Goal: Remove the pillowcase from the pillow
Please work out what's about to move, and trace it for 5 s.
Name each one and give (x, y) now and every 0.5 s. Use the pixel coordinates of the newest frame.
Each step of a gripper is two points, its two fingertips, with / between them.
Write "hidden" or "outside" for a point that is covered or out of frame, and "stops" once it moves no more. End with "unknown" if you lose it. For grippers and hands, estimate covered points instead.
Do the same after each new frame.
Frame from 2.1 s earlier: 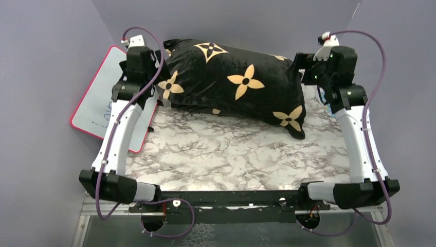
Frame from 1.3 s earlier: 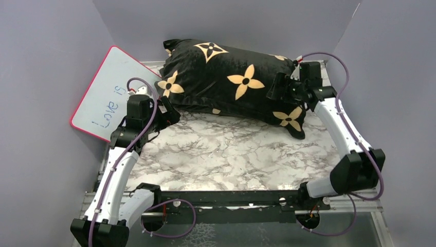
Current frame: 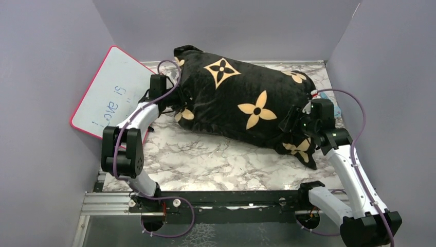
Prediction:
black flower-patterned pillowcase: (245, 103) (240, 113) (245, 121) (243, 123) (245, 126) (243, 117) (240, 92) (247, 110) (257, 129) (250, 134) (239, 132)
robot's left gripper: (193, 104)/(194, 104) (201, 135)/(201, 135) (179, 129)/(197, 125) (183, 71)/(201, 72) (214, 102)/(214, 102) (215, 81)/(215, 81) (224, 95)/(224, 95) (236, 126)/(236, 126) (241, 138)/(253, 153) (205, 130)/(223, 132) (206, 134)/(218, 134)
robot's right gripper: (280, 124)/(291, 128) (259, 89)/(271, 91) (228, 124)/(239, 122) (233, 128)/(243, 127) (236, 128)/(249, 128) (264, 144)/(281, 148) (238, 134)/(254, 138) (266, 112)/(284, 118) (271, 117)/(291, 125) (266, 139)/(280, 147) (253, 113)/(271, 114)

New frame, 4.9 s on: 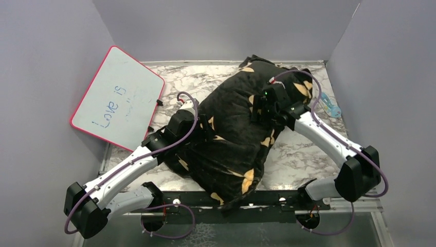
black flower-patterned pillowcase: (240, 132) (238, 130) (238, 130) (238, 130) (239, 129) (243, 127) (243, 127) (248, 124) stops
robot's left gripper: (206, 134)/(216, 134) (188, 126)/(206, 122) (171, 139)/(190, 131) (171, 142)/(190, 135) (196, 147)/(208, 144) (212, 137)/(212, 137) (204, 134)/(204, 134) (181, 128)/(196, 125) (203, 118)/(215, 116) (190, 128)/(190, 128) (192, 131)/(192, 131)
robot's right gripper: (252, 116)/(269, 118) (249, 122)/(261, 117) (210, 167)/(215, 149) (224, 126)/(224, 126) (227, 126)/(227, 126) (219, 129)/(232, 120) (231, 105)/(231, 105) (247, 114)/(247, 114) (244, 117)/(244, 117) (251, 112)/(251, 112) (239, 115)/(242, 114)

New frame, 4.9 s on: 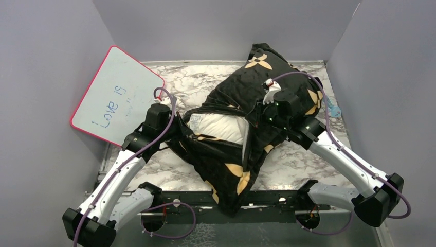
black flower-patterned pillowcase: (247, 126) (246, 126) (248, 126) (250, 125) (253, 124) (250, 123) (239, 122) (239, 113) (241, 113) stops
white pillow: (247, 120) (245, 121) (247, 121) (249, 120) (251, 120) (247, 118) (238, 117) (239, 110) (240, 110) (241, 107) (241, 106)
robot's left gripper: (192, 131)/(192, 131) (192, 132)/(192, 132) (190, 131)/(190, 131) (176, 121)/(194, 117) (200, 108)/(207, 108) (176, 104)/(176, 104) (174, 97)/(174, 97) (181, 83)/(187, 82) (175, 116)/(191, 112) (201, 128)/(201, 128) (193, 140)/(193, 140)
robot's right gripper: (247, 116)/(248, 116) (213, 113)/(222, 105) (218, 96)/(218, 96) (250, 100)/(250, 100) (248, 105)/(248, 105) (250, 102)/(250, 102) (243, 120)/(253, 118) (214, 137)/(226, 133) (225, 126)/(225, 126) (229, 128)/(229, 128) (241, 124)/(242, 124)

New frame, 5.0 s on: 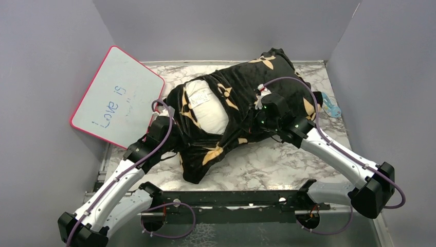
robot's left gripper: (193, 140)/(193, 140) (194, 141)/(194, 141) (191, 138)/(191, 138) (198, 124)/(209, 121) (191, 137)/(191, 137) (195, 144)/(195, 144) (195, 144)/(195, 144) (191, 143)/(192, 142) (185, 101)/(204, 96) (175, 108)/(175, 108) (184, 126)/(184, 126)
robot's right gripper: (241, 124)/(242, 124) (210, 127)/(222, 122) (241, 121)/(241, 121) (237, 132)/(237, 132) (254, 118)/(254, 118) (243, 114)/(249, 112) (206, 131)/(221, 122) (222, 122)/(222, 122) (229, 129)/(229, 129) (232, 129)/(232, 129) (229, 127)/(232, 125)

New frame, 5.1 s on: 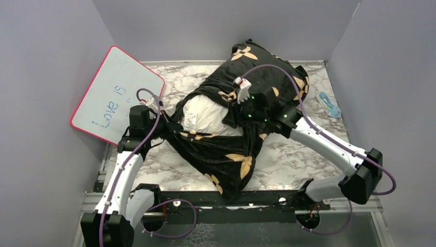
robot's left gripper: (184, 127)/(184, 127) (185, 131)/(185, 131) (183, 132)/(183, 132) (183, 132)/(183, 132) (185, 141)/(190, 137) (174, 124)/(186, 118) (194, 125)/(204, 123) (208, 124)/(208, 124) (207, 122)/(207, 122) (205, 118)/(205, 118) (202, 115)/(202, 115)
robot's right gripper: (222, 121)/(227, 118) (202, 126)/(213, 110) (211, 112)/(211, 112) (233, 102)/(233, 102) (231, 106)/(231, 106) (230, 110)/(230, 110) (226, 113)/(227, 112) (226, 120)/(234, 115) (233, 139)/(240, 130) (234, 149)/(239, 140) (232, 147)/(233, 144)

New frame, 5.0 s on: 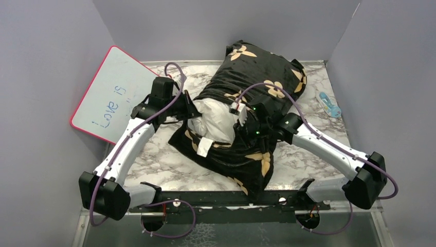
black flower-patterned pillowcase: (242, 119) (245, 114) (244, 114) (245, 113) (246, 113) (246, 111) (246, 110) (245, 109) (245, 107) stops
white pillow: (240, 115) (242, 111) (242, 110) (242, 110) (245, 110) (245, 108) (245, 107) (244, 105) (244, 103) stops
robot's left gripper: (201, 113)/(201, 113) (192, 97)/(192, 97) (170, 114)/(182, 105) (187, 128)/(198, 120) (213, 129)/(213, 129) (218, 119)/(218, 119) (213, 115)/(213, 115) (211, 115)/(211, 115) (209, 111)/(209, 111) (202, 105)/(202, 105) (205, 110)/(205, 110)
robot's right gripper: (231, 149)/(232, 147) (227, 168)/(227, 168) (219, 160)/(219, 160) (214, 159)/(214, 159) (218, 157)/(218, 157) (219, 167)/(219, 167) (225, 164)/(235, 158) (239, 153)/(252, 156) (242, 157)/(242, 157) (246, 153)/(248, 154) (214, 135)/(224, 128)

